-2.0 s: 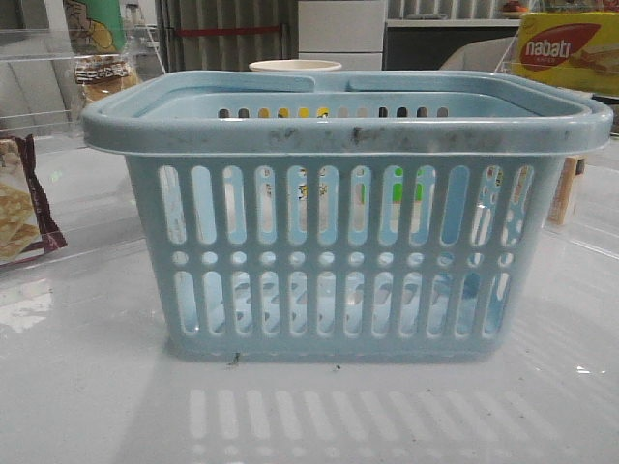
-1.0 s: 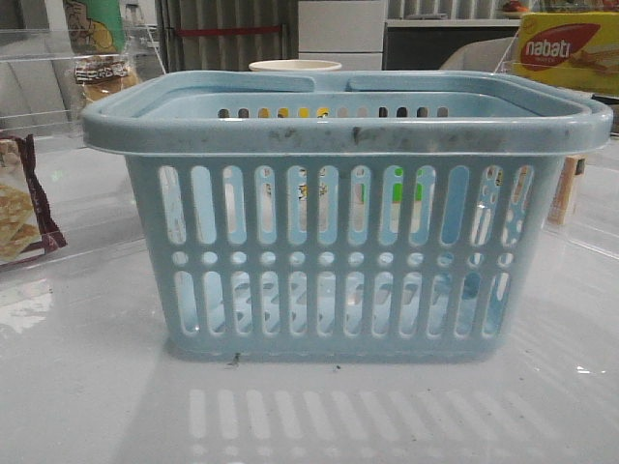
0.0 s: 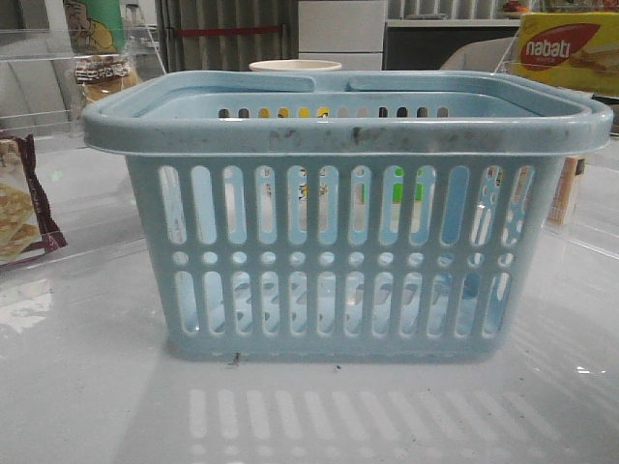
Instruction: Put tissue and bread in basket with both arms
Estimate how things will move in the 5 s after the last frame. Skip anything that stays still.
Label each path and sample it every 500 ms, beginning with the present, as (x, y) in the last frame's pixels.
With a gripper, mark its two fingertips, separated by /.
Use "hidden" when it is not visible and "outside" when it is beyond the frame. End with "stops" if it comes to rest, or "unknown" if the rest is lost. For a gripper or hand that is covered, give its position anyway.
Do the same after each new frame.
black tissue pack: hidden hidden hidden hidden hidden hidden hidden hidden hidden (391, 72) (398, 250)
right gripper: outside outside outside outside outside outside outside outside outside (373, 60)/(435, 65) (364, 48)/(441, 37)

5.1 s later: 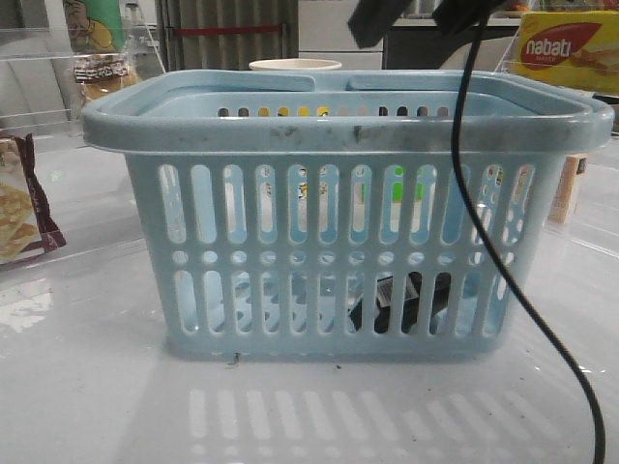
left gripper: outside outside outside outside outside outside (11, 39)/(98, 55) (35, 61)/(105, 70) (60, 84)/(111, 85) outside outside

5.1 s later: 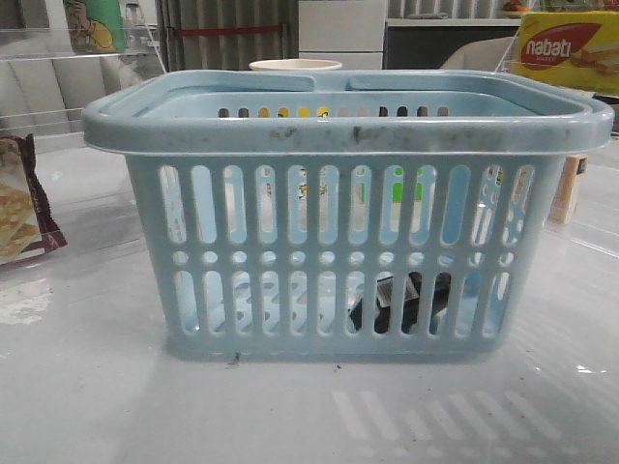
bread in clear wrapper: hidden (302, 14) (317, 227) (296, 245) stops

